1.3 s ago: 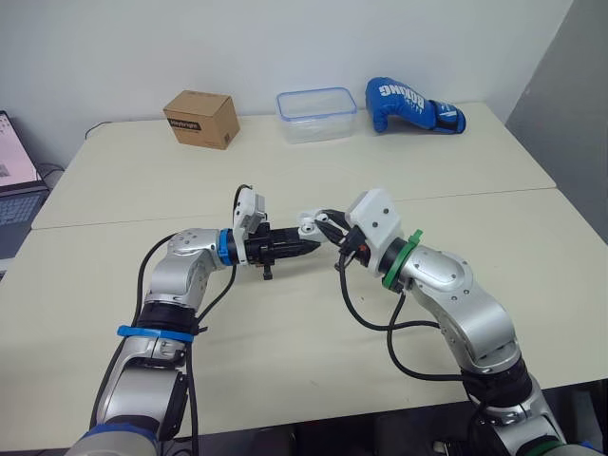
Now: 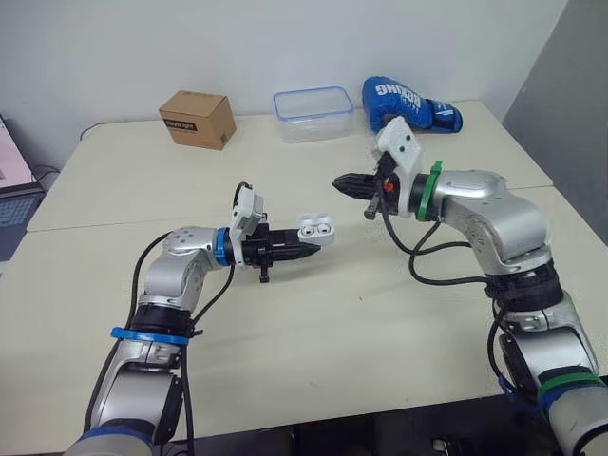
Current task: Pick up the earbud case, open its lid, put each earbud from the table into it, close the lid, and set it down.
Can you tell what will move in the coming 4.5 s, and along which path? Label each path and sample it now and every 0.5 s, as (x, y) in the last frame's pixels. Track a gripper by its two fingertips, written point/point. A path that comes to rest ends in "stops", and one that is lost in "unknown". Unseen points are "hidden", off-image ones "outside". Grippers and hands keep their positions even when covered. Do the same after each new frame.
white earbud case: (315, 230) (316, 232) (317, 235) (317, 236) (318, 233) (328, 260) (324, 260) (317, 256) (312, 259) (321, 258)
left gripper: (321, 247)/(318, 237) (322, 248)/(319, 239) (323, 249)/(320, 240) (322, 250)/(320, 240) (323, 246)/(320, 241) (333, 270)/(330, 265) (328, 270)/(326, 265) (319, 272)/(314, 267) (271, 291)/(257, 283) (255, 311)/(232, 300)
right gripper: (333, 184)/(334, 180) (323, 197)/(324, 194) (313, 210)/(315, 207) (314, 219)/(315, 216) (364, 217)/(365, 214) (363, 229)/(364, 225) (370, 243)/(371, 239) (372, 252)/(373, 249) (373, 267)/(374, 264) (376, 286)/(378, 283)

